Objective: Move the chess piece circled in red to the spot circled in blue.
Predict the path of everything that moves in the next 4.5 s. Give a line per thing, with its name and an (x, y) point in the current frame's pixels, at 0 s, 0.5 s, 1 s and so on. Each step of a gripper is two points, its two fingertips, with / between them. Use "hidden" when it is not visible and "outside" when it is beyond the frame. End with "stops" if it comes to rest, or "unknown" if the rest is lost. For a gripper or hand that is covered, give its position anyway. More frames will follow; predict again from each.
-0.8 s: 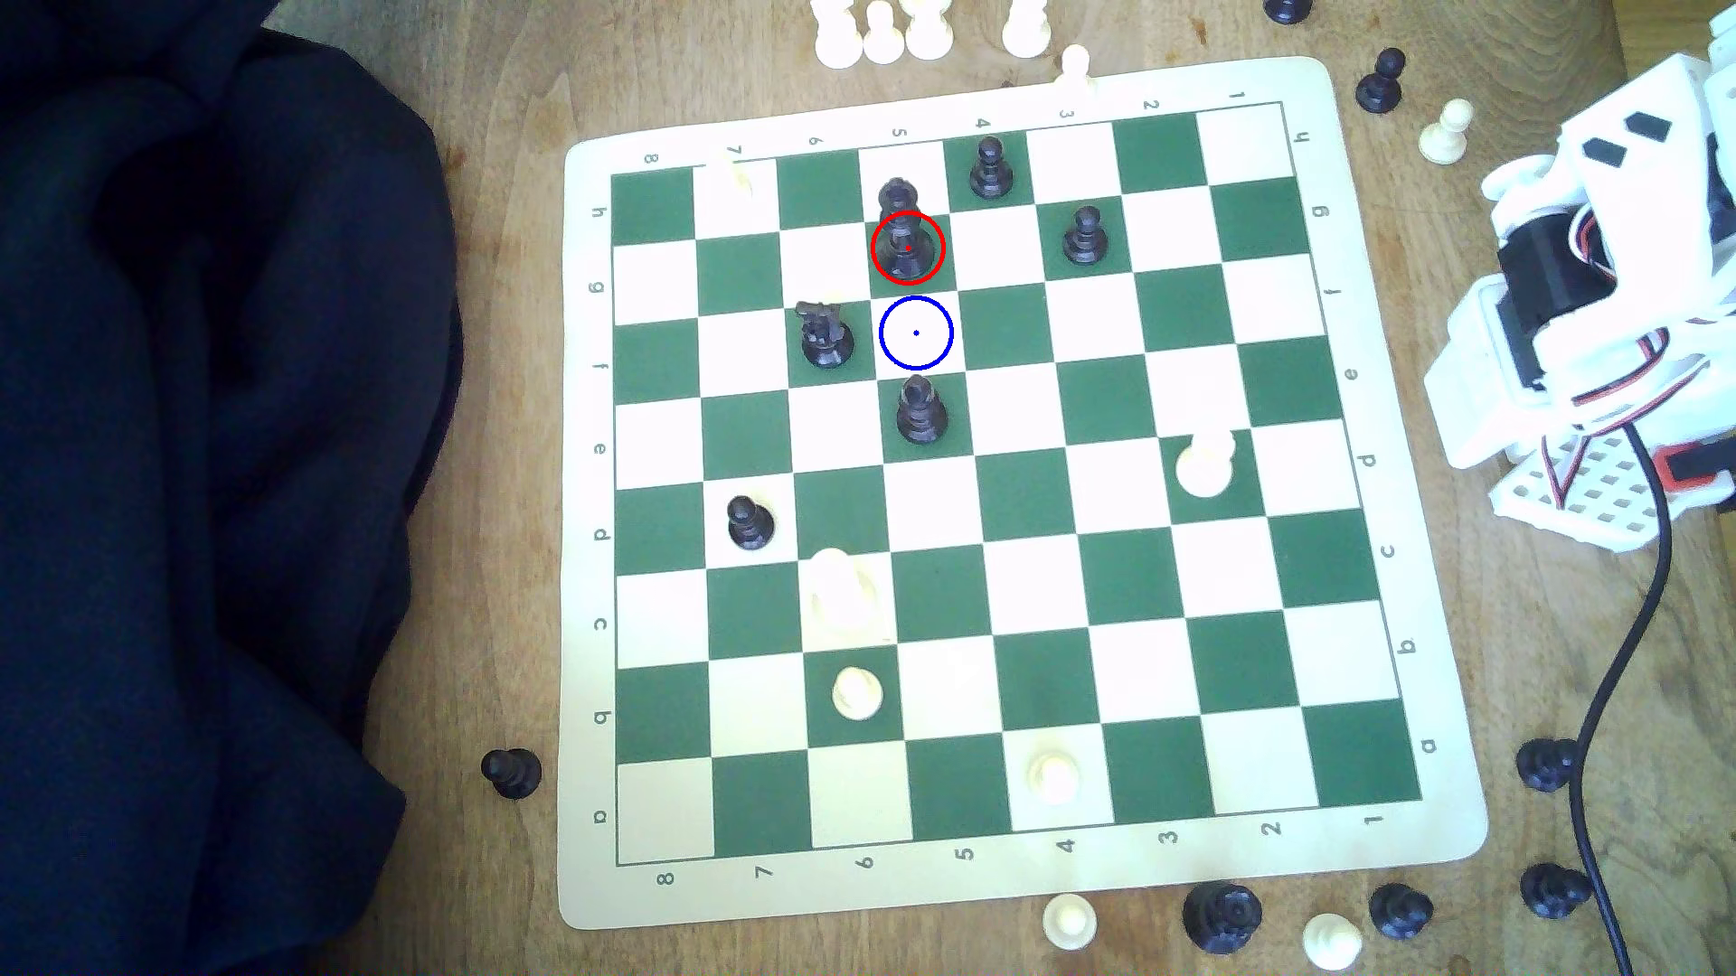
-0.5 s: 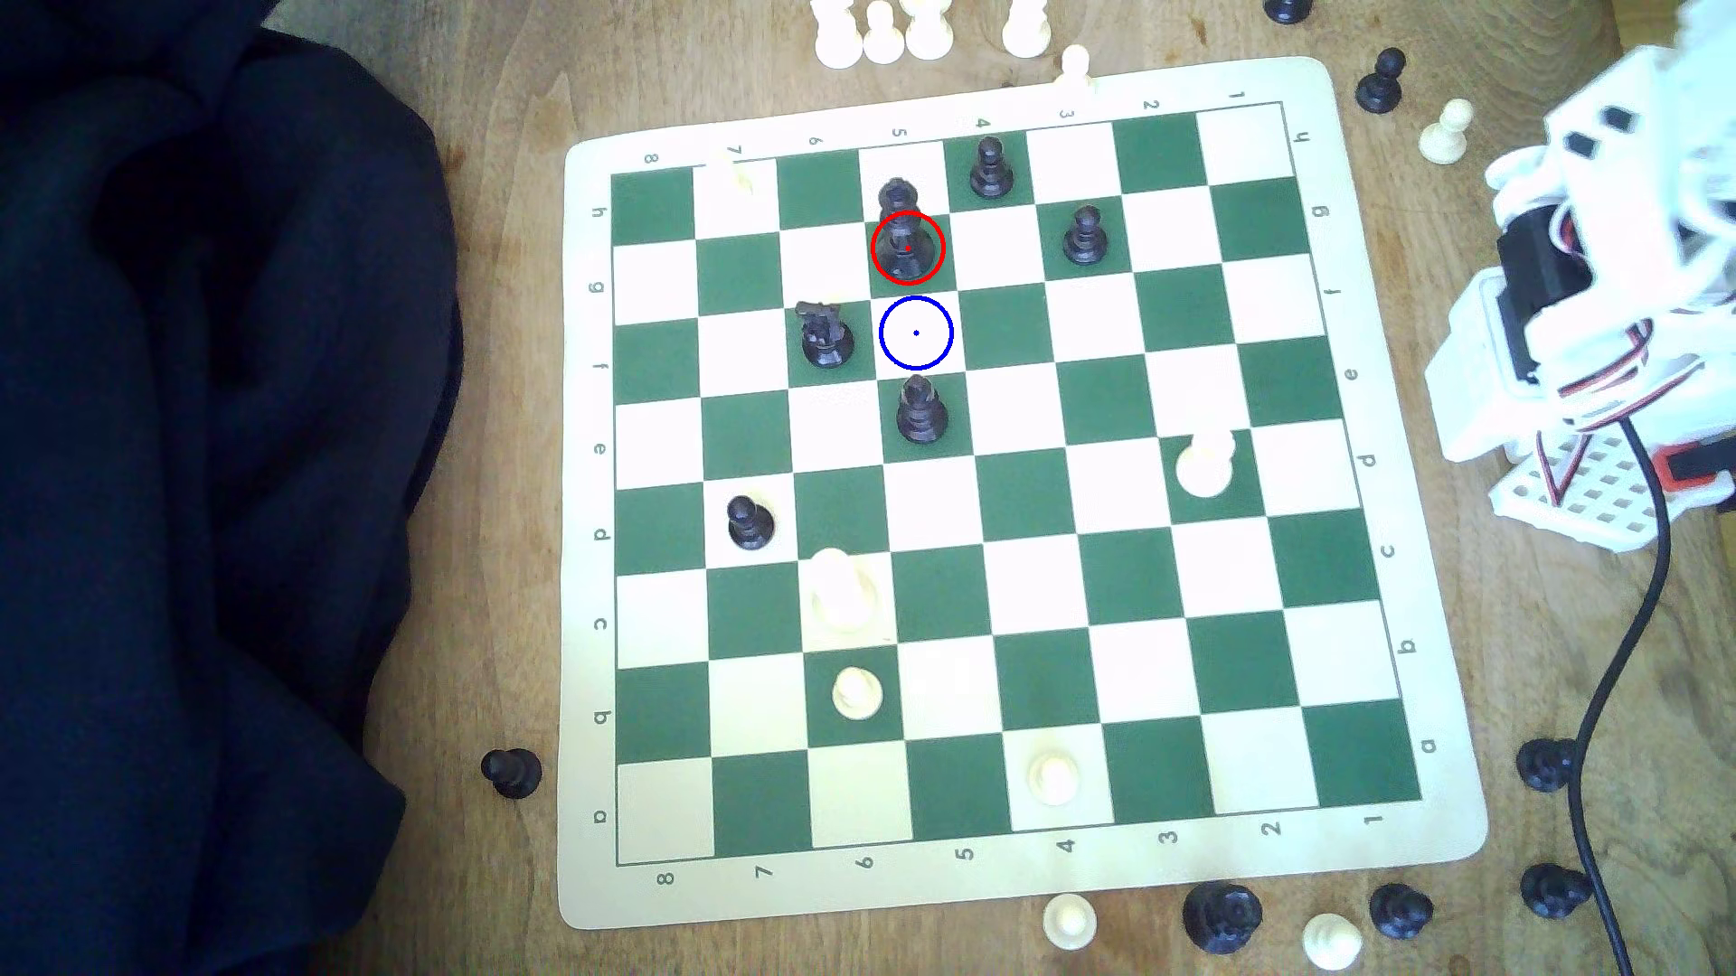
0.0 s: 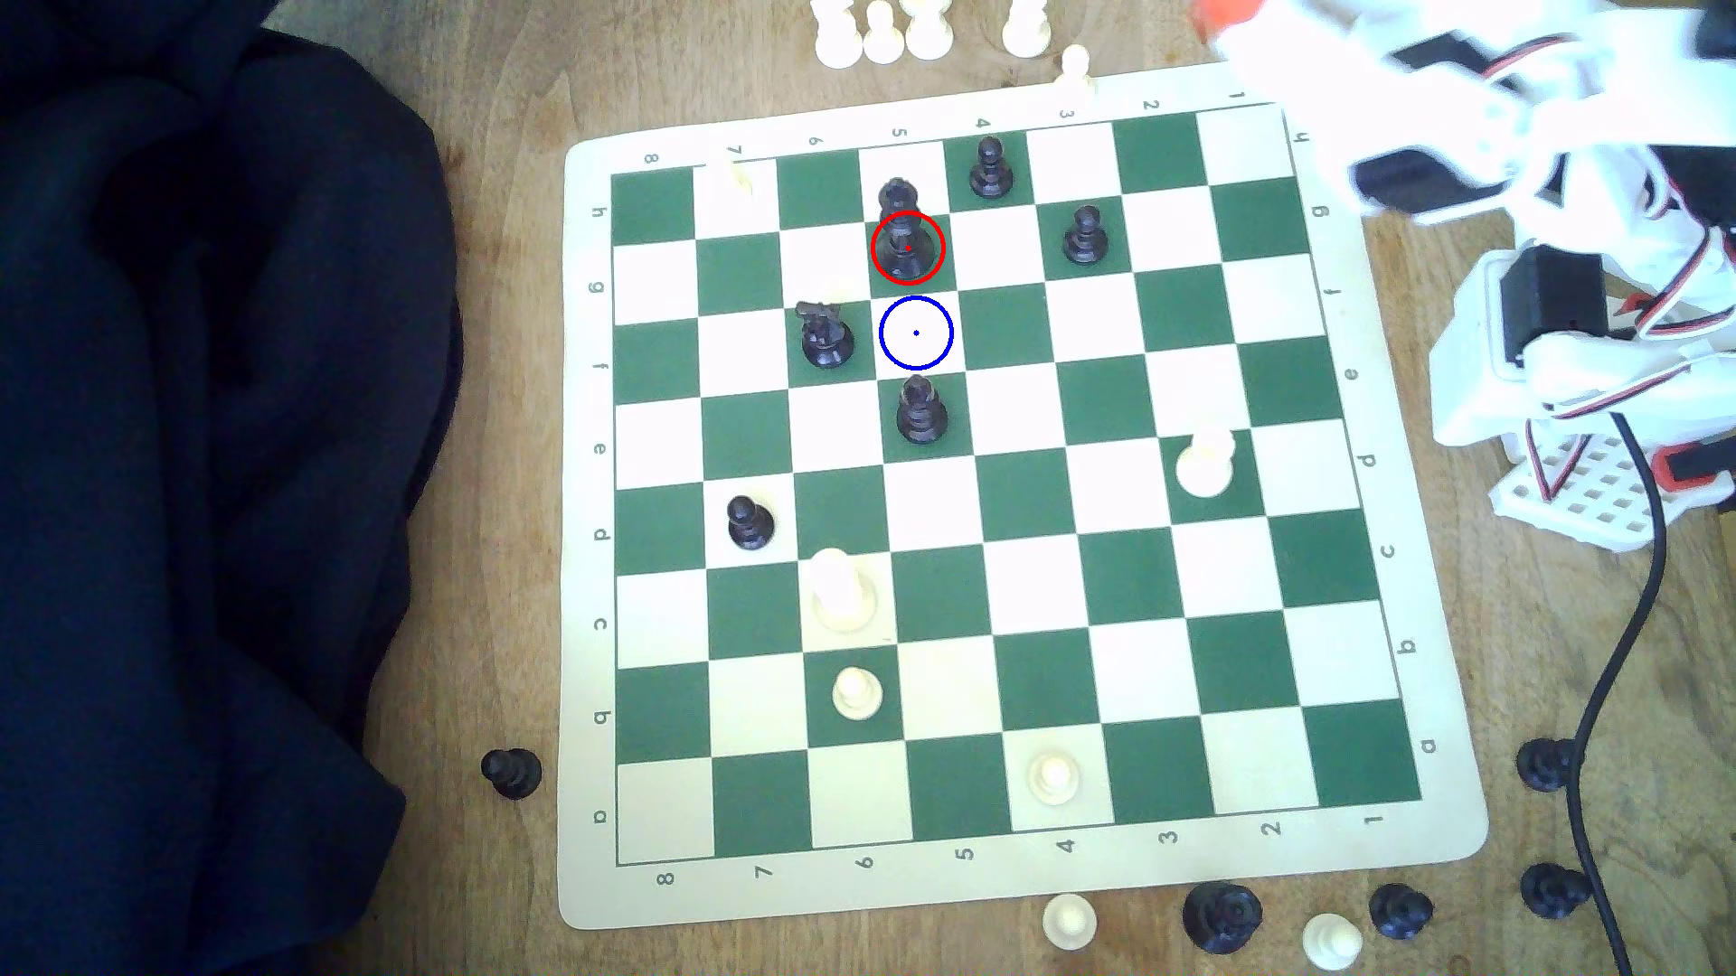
black chess piece: (906, 247) (906, 247) (906, 247) (906, 247) (906, 247) (904, 248) (905, 250) (911, 252) (911, 301) (911, 331)
gripper: (1130, 28)/(1130, 27) (1112, 225)/(1112, 212) (1006, 221)/(1015, 181) (906, 186)/(920, 147) (873, 192)/(889, 153) (869, 210)/(882, 179) (858, 218)/(866, 198) (866, 215)/(873, 193) (885, 303)/(889, 280) (865, 289)/(870, 266)

